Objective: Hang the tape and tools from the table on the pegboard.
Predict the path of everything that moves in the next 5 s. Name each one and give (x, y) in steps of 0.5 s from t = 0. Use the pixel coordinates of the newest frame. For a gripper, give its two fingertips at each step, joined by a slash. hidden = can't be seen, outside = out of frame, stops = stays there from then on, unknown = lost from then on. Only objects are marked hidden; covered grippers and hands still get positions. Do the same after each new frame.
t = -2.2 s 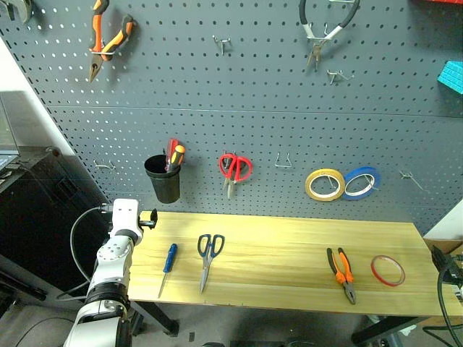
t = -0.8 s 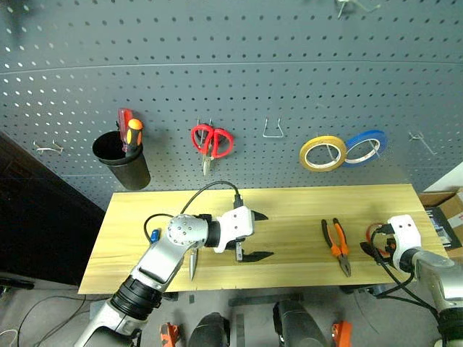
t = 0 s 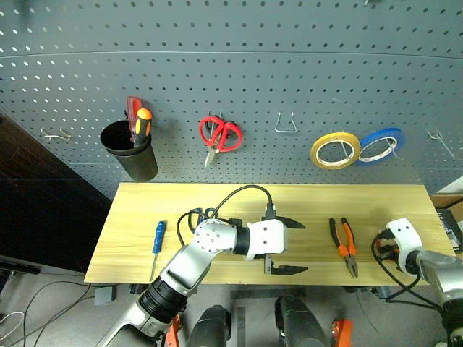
red tape roll: (391, 246) (438, 182) (447, 148) (424, 143) (416, 142) (413, 142) (410, 143) (408, 145) (413, 147) (416, 149) (417, 150)
orange and black combination pliers: (345, 247) (340, 242) (339, 241) (341, 243) (340, 243) (339, 243) (337, 242) (326, 233) (300, 163) (290, 117) (286, 87)
left gripper: (306, 228)/(309, 268) (324, 201)/(335, 244) (325, 190)/(338, 232) (315, 186)/(327, 225) (289, 196)/(295, 232) (271, 206)/(273, 240) (271, 210)/(274, 245) (254, 206)/(265, 236) (225, 189)/(246, 212) (227, 184)/(249, 207) (234, 180)/(256, 205)
right gripper: (377, 248)/(385, 245) (412, 186)/(422, 185) (422, 152)/(433, 152) (402, 158)/(437, 156) (353, 208)/(386, 205) (323, 243)/(347, 240) (328, 243)/(344, 241) (321, 235)/(331, 233) (290, 169)/(309, 164) (278, 124)/(302, 116) (273, 94)/(300, 84)

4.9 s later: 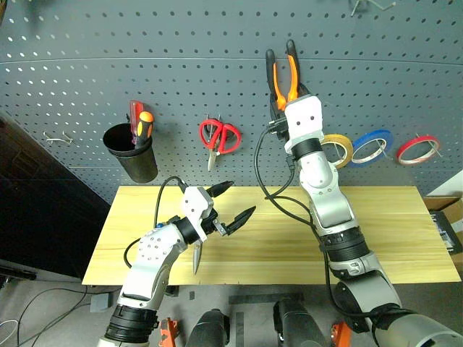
orange and black combination pliers: (286, 87) (286, 88) (277, 106) (281, 115) (285, 118) stops
blue-handled scissors: (198, 239) (197, 239) (197, 239) (197, 239) (198, 239) (199, 239) (199, 239) (201, 239) (208, 240) (215, 241) (216, 241)
left gripper: (234, 181)/(256, 206) (233, 176)/(256, 200) (230, 171)/(253, 194) (208, 204)/(233, 221) (187, 237)/(214, 248) (189, 241)/(210, 246) (194, 240)/(202, 243) (196, 243)/(203, 248) (195, 241)/(209, 250) (195, 239)/(214, 251) (199, 244)/(220, 259)
right gripper: (273, 95)/(300, 85) (271, 95)/(299, 86) (264, 111)/(290, 102) (260, 159)/(289, 146) (252, 208)/(282, 189) (242, 236)/(261, 207) (249, 236)/(269, 210) (261, 234)/(284, 208) (261, 243)/(281, 214) (261, 253)/(279, 219) (254, 252)/(271, 216)

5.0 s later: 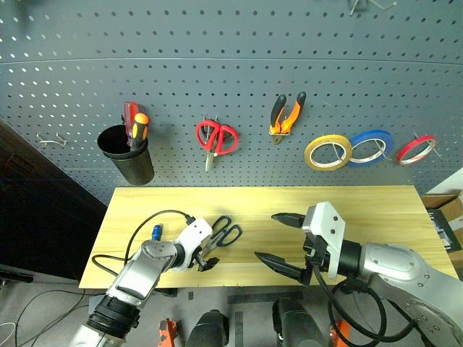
blue-handled scissors: (216, 241) (216, 241) (216, 241) (214, 240) (207, 228) (211, 192) (215, 158) (220, 159) (221, 153) stops
left gripper: (199, 244)/(220, 259) (203, 242)/(221, 254) (210, 243)/(217, 248) (207, 242)/(214, 247) (201, 230)/(208, 236) (202, 195)/(211, 202) (206, 163)/(215, 171) (210, 170)/(222, 179) (187, 192)/(213, 207) (135, 240)/(162, 243) (142, 243)/(167, 247)
right gripper: (254, 252)/(271, 216) (251, 254)/(267, 217) (252, 253)/(268, 216) (254, 249)/(272, 214) (260, 240)/(278, 206) (266, 229)/(285, 194) (266, 231)/(285, 194) (261, 226)/(281, 188) (253, 207)/(275, 171) (246, 224)/(267, 193) (233, 250)/(246, 212)

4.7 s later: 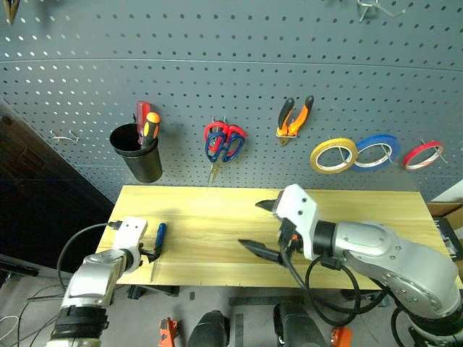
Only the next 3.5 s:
red tape roll: (422, 155) (421, 155) (421, 157) (424, 167) hidden hidden hidden (406, 178)
orange and black combination pliers: (292, 121) (291, 121) (291, 122) (298, 130) (298, 140) (294, 144) (292, 146) (290, 147)
blue-handled scissors: (221, 155) (224, 155) (223, 155) (232, 159) (236, 165) (234, 169) stops
blue screwdriver: (158, 252) (156, 252) (155, 242) (166, 203) (162, 131) (155, 112) (155, 133) (156, 155)
left gripper: (135, 246)/(161, 250) (147, 241)/(170, 245) (152, 233)/(164, 236) (166, 193)/(175, 195) (158, 122)/(170, 124) (145, 100)/(162, 101) (142, 115)/(163, 116) (138, 129)/(164, 131)
right gripper: (237, 240)/(255, 205) (229, 257)/(241, 216) (234, 251)/(245, 209) (242, 233)/(251, 189) (262, 194)/(276, 153) (267, 178)/(285, 140) (257, 184)/(275, 148) (247, 190)/(265, 155)

